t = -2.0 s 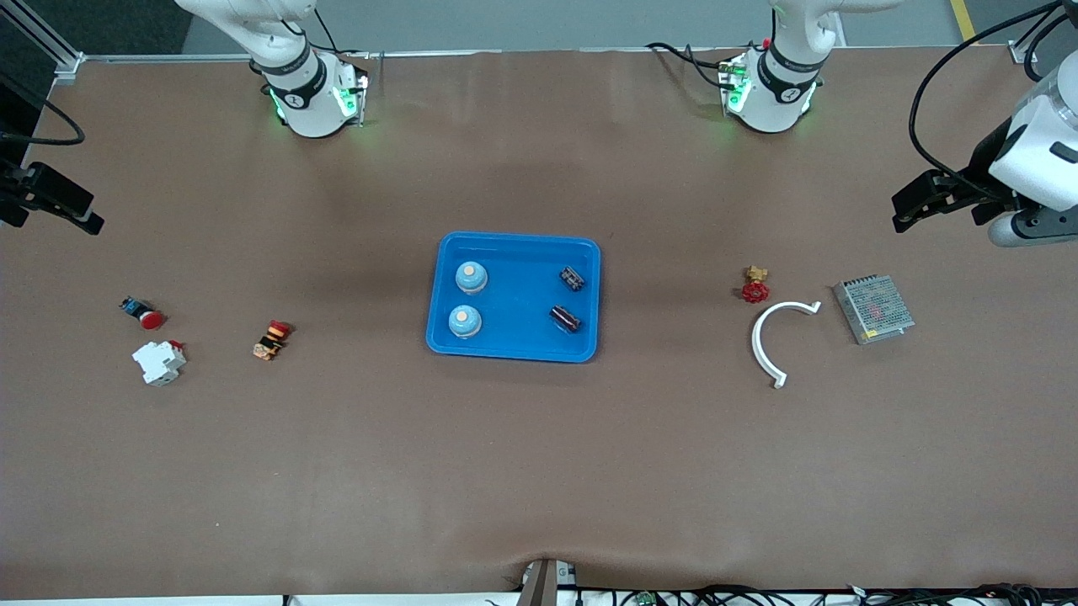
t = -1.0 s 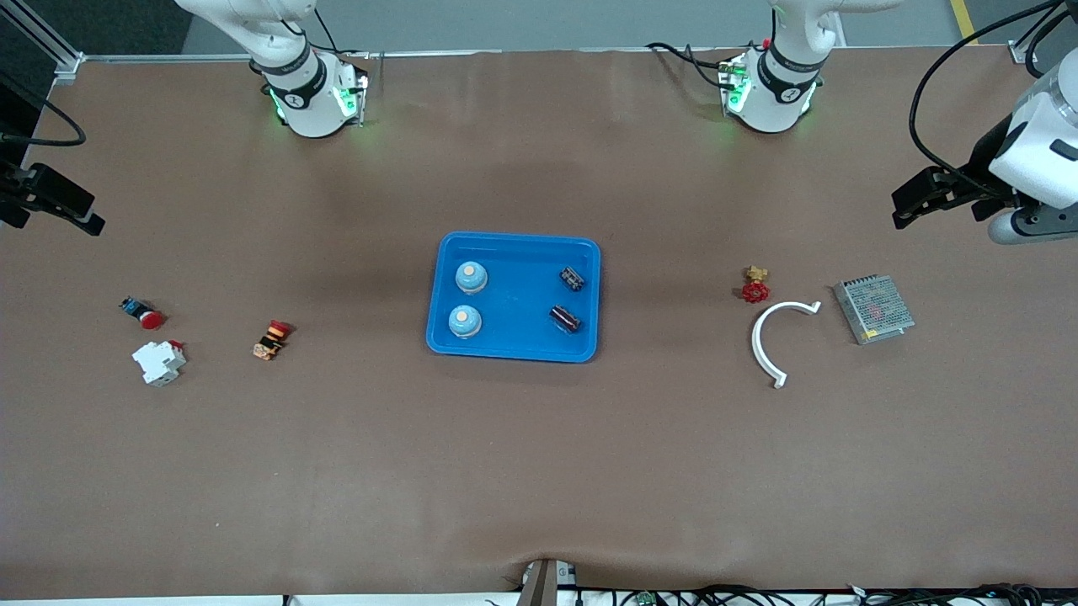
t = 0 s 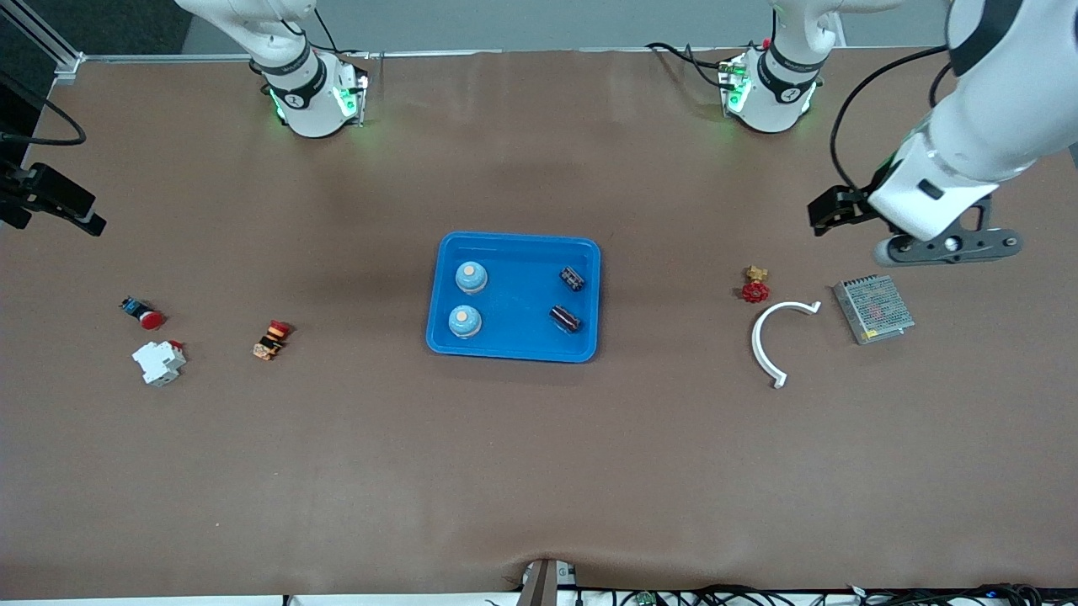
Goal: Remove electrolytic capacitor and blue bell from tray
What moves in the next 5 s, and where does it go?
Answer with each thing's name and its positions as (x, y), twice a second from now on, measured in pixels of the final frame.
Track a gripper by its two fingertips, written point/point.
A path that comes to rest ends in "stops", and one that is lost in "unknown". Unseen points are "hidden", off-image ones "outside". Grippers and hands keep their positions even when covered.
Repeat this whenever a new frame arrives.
robot's left gripper: (817, 231)/(886, 226) (727, 250)/(789, 241) (650, 263)/(706, 250) (579, 282)/(624, 262) (549, 282)/(587, 260) (547, 282)/(576, 263) (554, 280)/(577, 265) (562, 280)/(576, 270) (559, 299)/(572, 290) (623, 322)/(638, 312) (692, 330)/(706, 320)
robot's right gripper: (31, 224)/(100, 230) (31, 224)/(101, 230) (32, 224)/(101, 230) (30, 224)/(101, 230) (131, 244)/(190, 257) (293, 291)/(344, 305) (369, 286)/(414, 299) (412, 269)/(454, 280) (448, 271)/(489, 279) (454, 272)/(494, 279) (462, 275)/(488, 280)

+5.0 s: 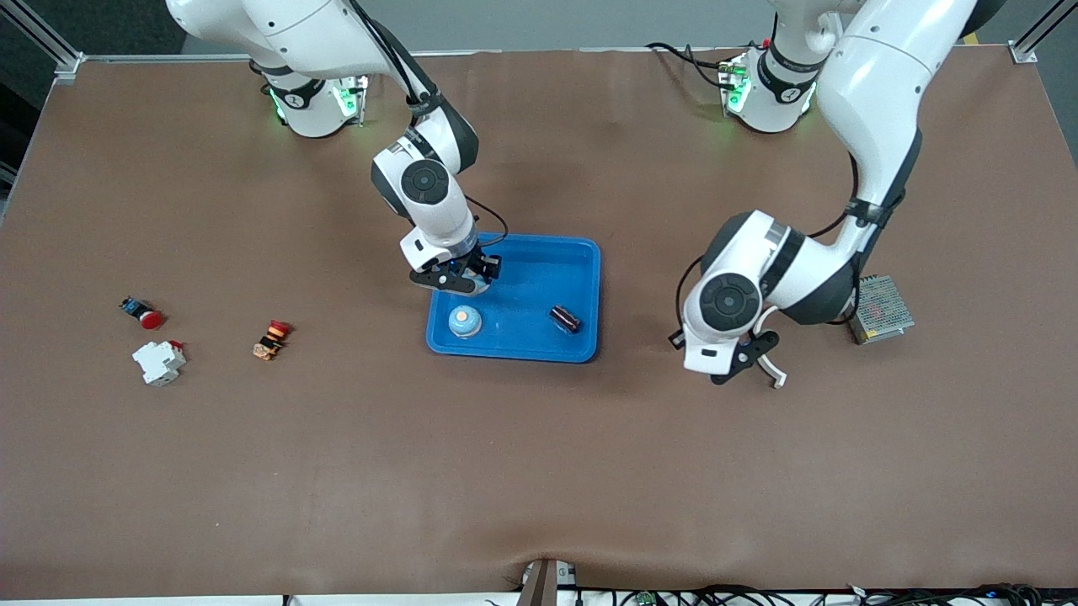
light blue bell: (472, 276) (457, 280) (387, 289) (338, 285) (307, 281) (275, 273) stops
robot's left gripper: (691, 330)/(705, 320) (718, 352)/(730, 342) (709, 365)/(737, 343) (646, 368)/(682, 339) (565, 345)/(597, 316) (550, 332)/(574, 311) (554, 325)/(564, 316) (576, 338)/(587, 328) (682, 349)/(696, 340) (772, 354)/(786, 346) (803, 359)/(816, 352)
robot's right gripper: (462, 275)/(488, 280) (439, 277)/(467, 282) (372, 282)/(403, 284) (324, 282)/(354, 281) (290, 280)/(318, 276) (248, 271)/(276, 266) (257, 265)/(285, 260) (259, 268)/(286, 263) (252, 267)/(291, 260) (266, 253)/(309, 249) (359, 252)/(404, 255)

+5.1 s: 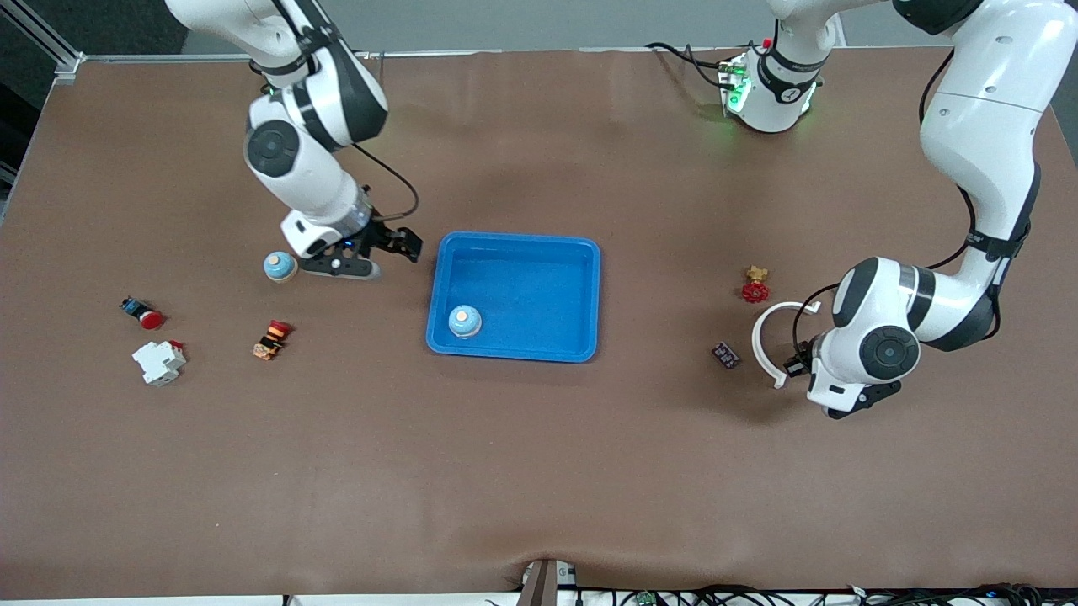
light blue bell: (465, 320) (465, 320) (465, 320) (465, 320) (466, 321) (467, 324) (452, 328) (405, 335) (346, 341) (312, 345) (311, 347)
robot's left gripper: (802, 359)/(815, 352) (797, 361)/(816, 352) (799, 385)/(844, 364) (837, 380)/(894, 362) (863, 333)/(929, 323) (906, 264)/(979, 256) (920, 202)/(996, 197) (919, 195)/(993, 190) stops
robot's right gripper: (369, 254)/(413, 258) (424, 286)/(467, 294) (437, 307)/(479, 317) (442, 313)/(483, 324) (448, 310)/(488, 320) (453, 319)/(482, 326) (447, 313)/(477, 321) (383, 332)/(415, 337) (322, 339)/(353, 338) (285, 341)/(316, 338) (291, 344)/(321, 341)

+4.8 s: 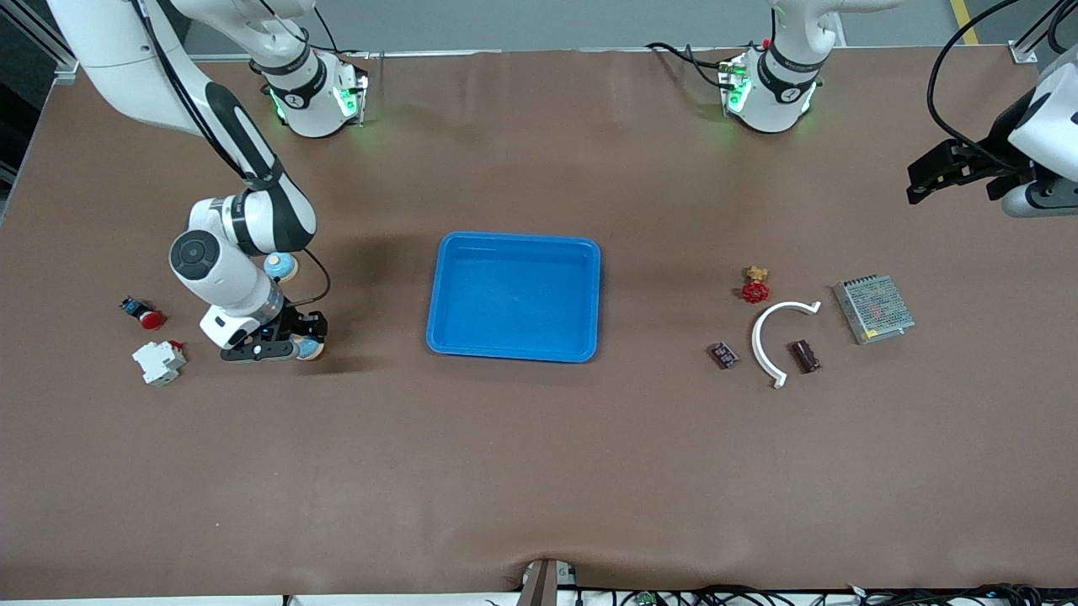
robot's right gripper: (288, 343)/(319, 340) (299, 344)/(329, 340) (298, 345)/(329, 342) (280, 340)/(324, 336) (242, 331)/(291, 329) (123, 304)/(181, 311) (41, 226)/(107, 236) (29, 200)/(99, 207) (39, 203)/(109, 210) stops

